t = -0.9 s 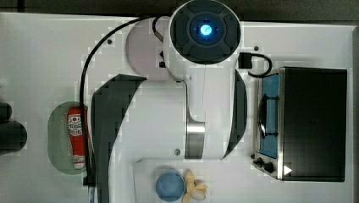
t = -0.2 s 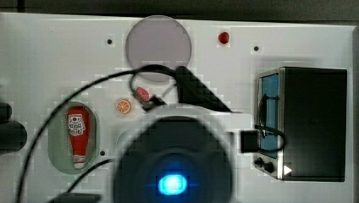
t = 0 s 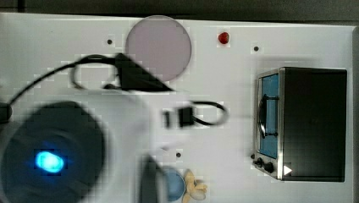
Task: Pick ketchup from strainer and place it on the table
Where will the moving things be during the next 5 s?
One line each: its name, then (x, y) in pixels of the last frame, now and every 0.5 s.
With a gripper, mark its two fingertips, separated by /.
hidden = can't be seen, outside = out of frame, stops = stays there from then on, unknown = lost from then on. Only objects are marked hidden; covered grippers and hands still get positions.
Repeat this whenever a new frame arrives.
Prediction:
red ketchup bottle: hidden (79, 135) (79, 135) (79, 135) (79, 135) (79, 135) (79, 135) (75, 135) (58, 137) (81, 123) hidden
gripper: (161, 125)/(125, 99) (81, 129)/(46, 120) (45, 144)/(10, 143) (65, 134)/(36, 135) (82, 138)/(57, 138) (85, 133)/(61, 134) (81, 133)/(65, 133) (80, 135)/(63, 133) (62, 137)/(42, 134) (84, 122)/(63, 120) (151, 93)/(129, 90)

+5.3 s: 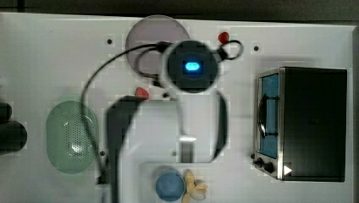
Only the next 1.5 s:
red ketchup bottle: hidden (210, 107) (198, 110) (191, 112)
gripper: (189, 90)/(168, 87) (216, 111)/(197, 106) (201, 117)/(185, 113) (197, 124)/(174, 119)

